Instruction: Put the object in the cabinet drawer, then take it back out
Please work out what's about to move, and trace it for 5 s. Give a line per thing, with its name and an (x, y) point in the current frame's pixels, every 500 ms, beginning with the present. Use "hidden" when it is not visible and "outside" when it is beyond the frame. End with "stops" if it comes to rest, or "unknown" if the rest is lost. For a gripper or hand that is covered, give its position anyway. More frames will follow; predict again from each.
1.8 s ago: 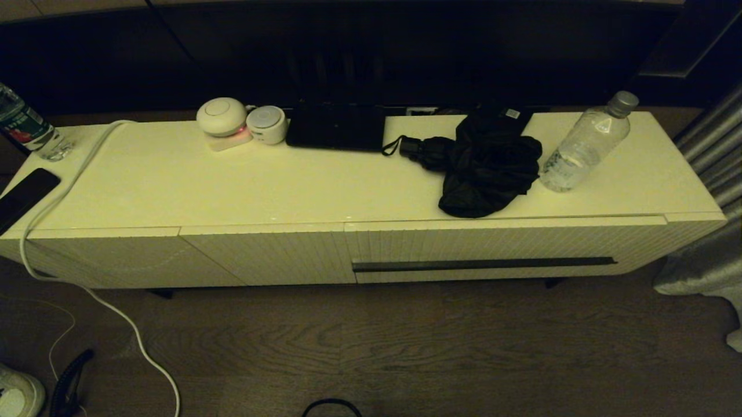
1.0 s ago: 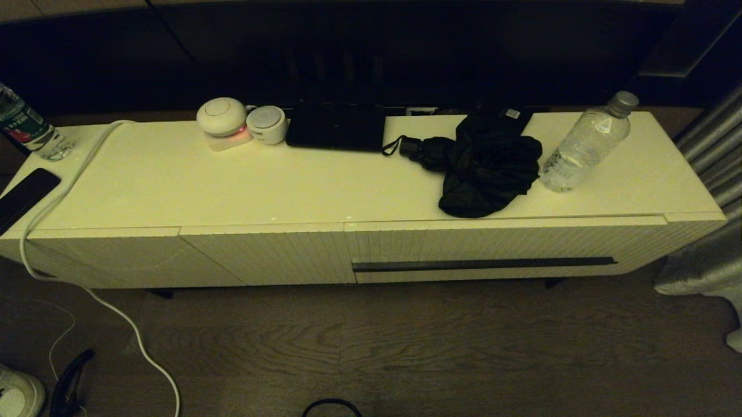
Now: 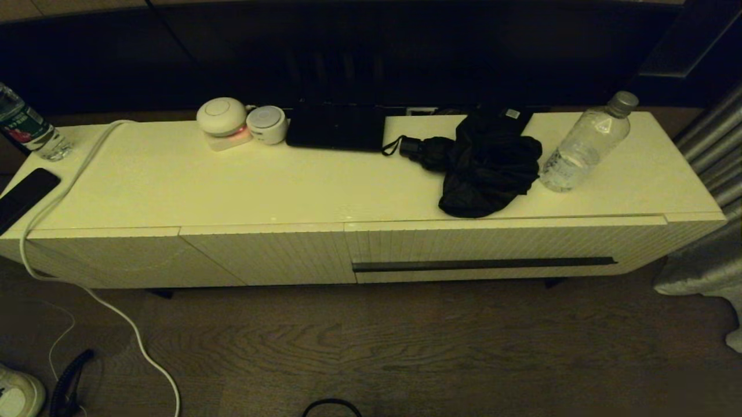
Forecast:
robot's right gripper: outside outside (732, 343) (604, 338) (549, 322) (535, 318) (531, 307) (523, 301) (517, 305) (525, 319) (517, 322)

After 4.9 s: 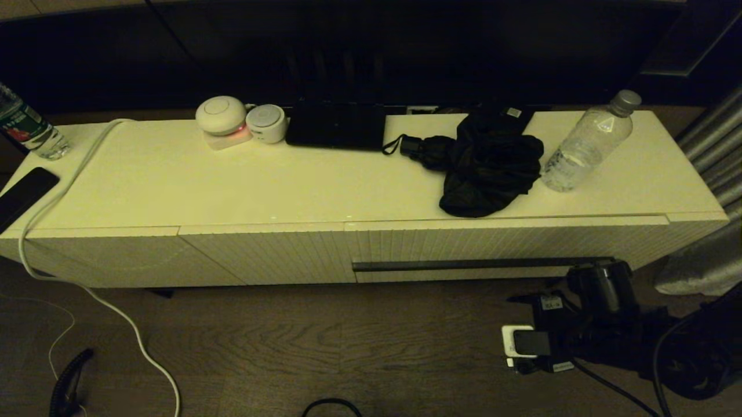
white cabinet drawer: (496, 241) (496, 241) (496, 241) (496, 241) (496, 241) (496, 241) (496, 241) (497, 244) (500, 253) (503, 260) (506, 266)
robot's right gripper: (519, 324) (515, 315) (508, 300) (504, 293) (501, 286) (500, 278) (502, 277) (506, 291) (516, 319) (531, 350) (557, 359)

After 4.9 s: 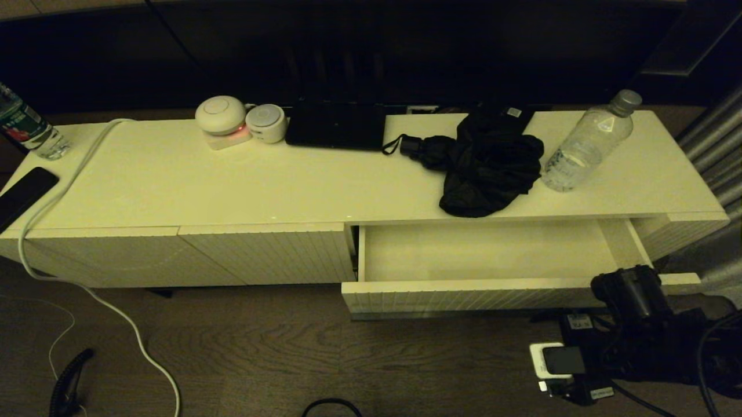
white cabinet drawer: (506, 266) (506, 266) (506, 266) (506, 266) (506, 266) (506, 266) (508, 272) (512, 285) (517, 299) stops
robot's right gripper: (551, 358) (605, 354) (585, 327) (526, 290) (516, 269) (522, 265) (537, 291) (544, 318) (553, 346) (563, 370) (580, 342)

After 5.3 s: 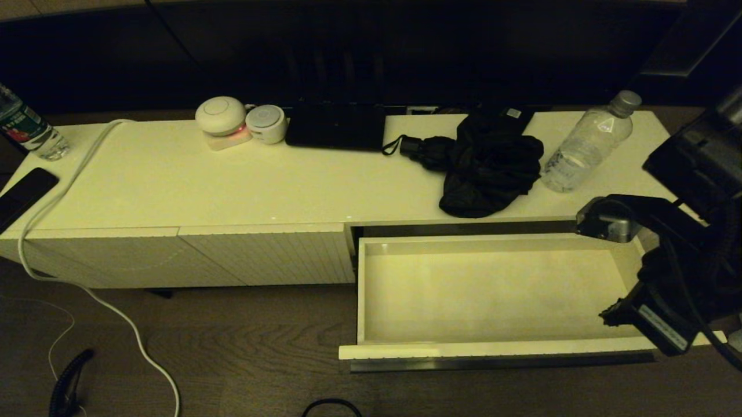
black folding umbrella: (479, 166) (479, 166) (479, 166) (479, 166) (479, 165) (477, 163) (477, 161) (477, 161) (477, 162) (480, 167) (514, 188)
robot's right gripper: (622, 312) (623, 252) (544, 195) (526, 175) (512, 158) (509, 140) (504, 142) (504, 148) (509, 155) (515, 149) (570, 173)

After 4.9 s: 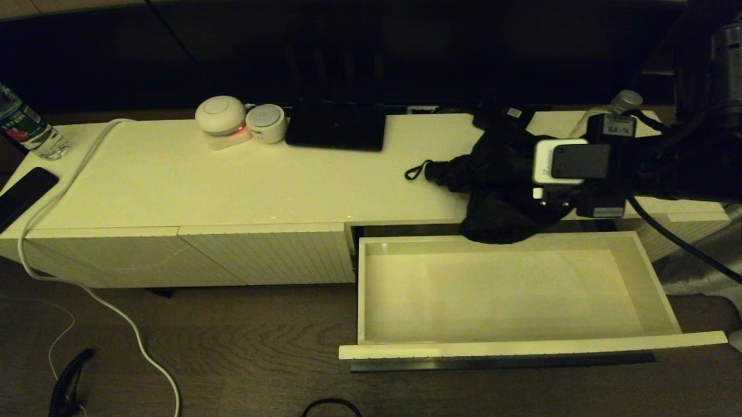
black folding umbrella: (507, 181) (562, 240) (617, 299) (599, 292) (594, 288) (580, 289) (570, 291) stops
robot's right gripper: (558, 166) (648, 222) (689, 282) (662, 277) (652, 273) (641, 269) (630, 265) (648, 251) (665, 238) (636, 200) (617, 186)

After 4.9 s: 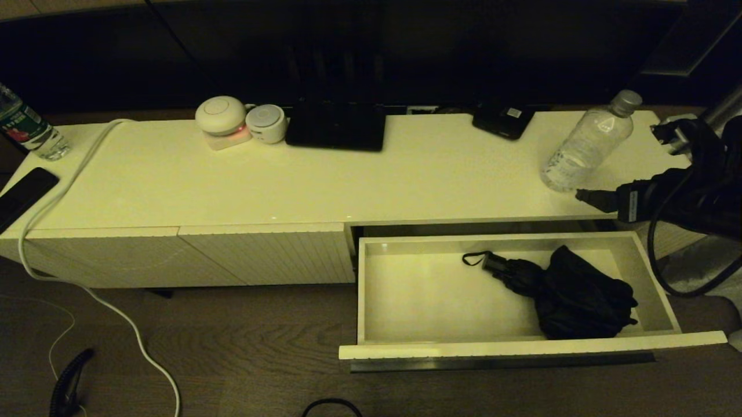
clear plastic bottle with gray cap: (588, 144) (588, 144) (588, 144) (588, 142) (588, 140) (588, 138) (588, 138) (593, 135) (592, 133) (560, 148) (524, 185)
robot's right gripper: (619, 188) (596, 165) (577, 161) (577, 147) (580, 141) (579, 143) (579, 144) (581, 145) (580, 144) (558, 157) (532, 183)

